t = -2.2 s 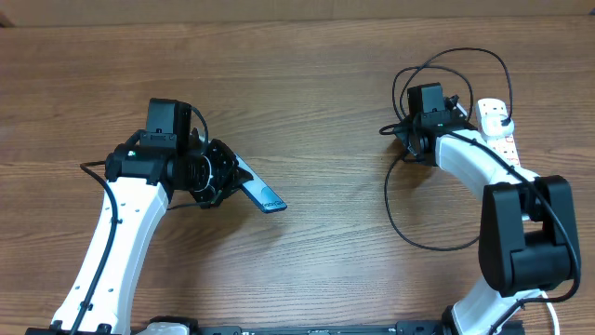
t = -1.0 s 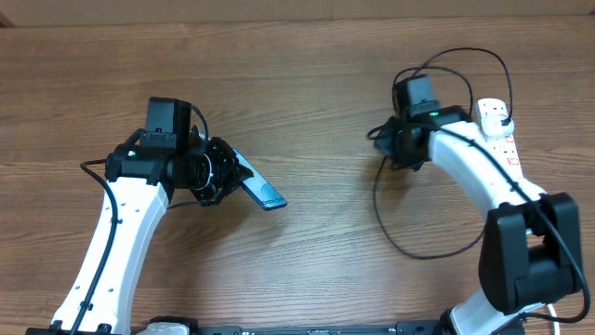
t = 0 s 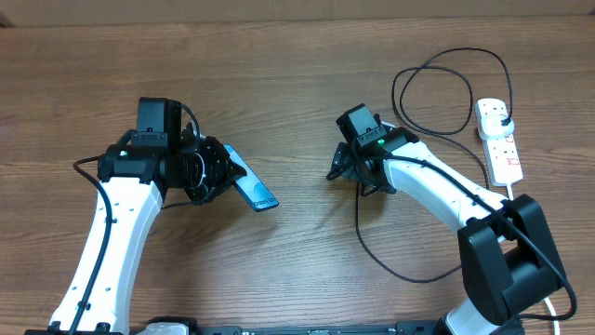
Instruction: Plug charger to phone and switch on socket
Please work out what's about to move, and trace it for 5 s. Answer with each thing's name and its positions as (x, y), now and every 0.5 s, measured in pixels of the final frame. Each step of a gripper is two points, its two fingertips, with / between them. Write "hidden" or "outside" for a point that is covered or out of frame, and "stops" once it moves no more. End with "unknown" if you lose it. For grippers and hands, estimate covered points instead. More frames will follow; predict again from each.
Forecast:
Galaxy smartphone: (247, 178) (247, 178) (248, 178) (253, 176) (261, 160) (278, 131) (287, 130) (294, 133) (299, 136) stops
black charger cable plug: hidden hidden hidden hidden hidden (356, 174) (317, 206) (309, 200) (302, 194) (303, 191) (304, 189)
robot's left gripper: (242, 175)/(243, 173) (242, 174)/(244, 173) (244, 174)/(245, 173) (250, 174)/(251, 173) (260, 152)/(260, 152) (286, 118)/(286, 118) (287, 124)/(287, 124) (290, 125)/(290, 125) (303, 132)/(303, 132) stops
robot's right gripper: (344, 166)/(381, 178) (351, 176)/(380, 183) (357, 179)/(367, 181) (363, 181)/(363, 181) (359, 166)/(359, 166) (358, 191)/(358, 191) (317, 228)/(317, 228) (310, 220)/(310, 220) (309, 216)/(309, 216) (308, 211)/(308, 211) (308, 209)/(308, 209)

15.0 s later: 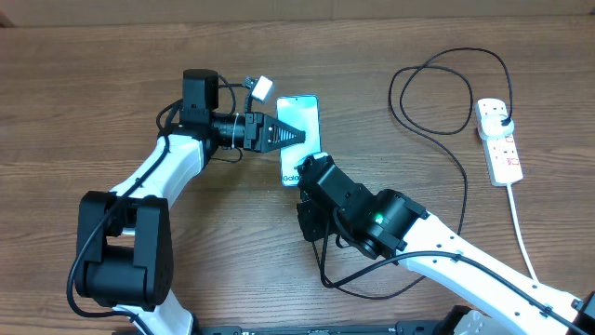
robot's right gripper: (308, 210)/(308, 210) (308, 209)/(308, 209) (306, 206)/(306, 206) (302, 203)/(305, 201) (303, 208)/(314, 206) (302, 210)/(312, 208) (300, 206)/(307, 204) (303, 206)/(303, 206) (299, 206)/(299, 206) (289, 208)/(298, 206) (293, 196)/(331, 188)

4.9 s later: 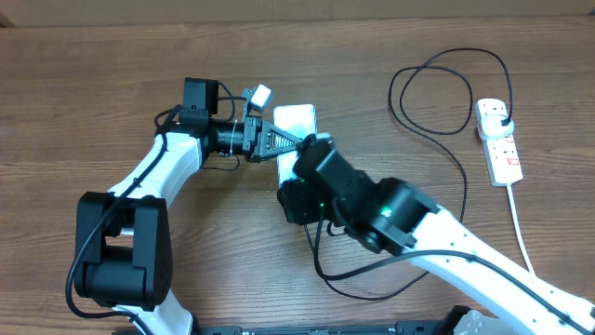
Galaxy smartphone: (297, 148) (317, 152) (321, 162) stops
robot's left gripper: (302, 144)/(302, 144) (320, 148)/(320, 147) (323, 163)/(324, 163) (326, 162)/(328, 161) (321, 166)/(331, 163) (320, 162)/(337, 157) (320, 161)/(337, 156) (318, 158)/(338, 153) (316, 158)/(341, 152) (314, 159)/(339, 152) (306, 160)/(335, 151)
robot's right gripper: (285, 195)/(315, 189) (325, 211)/(378, 198) (379, 236)/(431, 224) (385, 242)/(438, 234) (389, 237)/(443, 230) (389, 239)/(444, 231) (382, 224)/(434, 223) (354, 210)/(408, 215) (354, 216)/(411, 223) (369, 217)/(425, 231) (377, 220)/(433, 238)

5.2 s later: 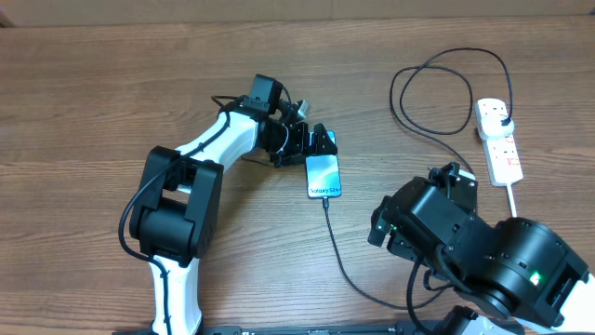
robot's left gripper: (305, 160)/(334, 151) (300, 161)/(332, 150) (265, 160)/(303, 155) (202, 78)/(261, 84) (96, 196)/(172, 199) (94, 221)/(169, 224) stops
robot's right gripper: (381, 219)/(437, 238) (375, 211)/(430, 231) (364, 186)/(416, 208) (407, 183)/(414, 187) (480, 165)/(480, 165) (537, 145)/(537, 145) (521, 151)/(521, 151) (522, 140)/(522, 140) (522, 138)/(522, 138) (517, 138)/(517, 138) (508, 140)/(508, 140)

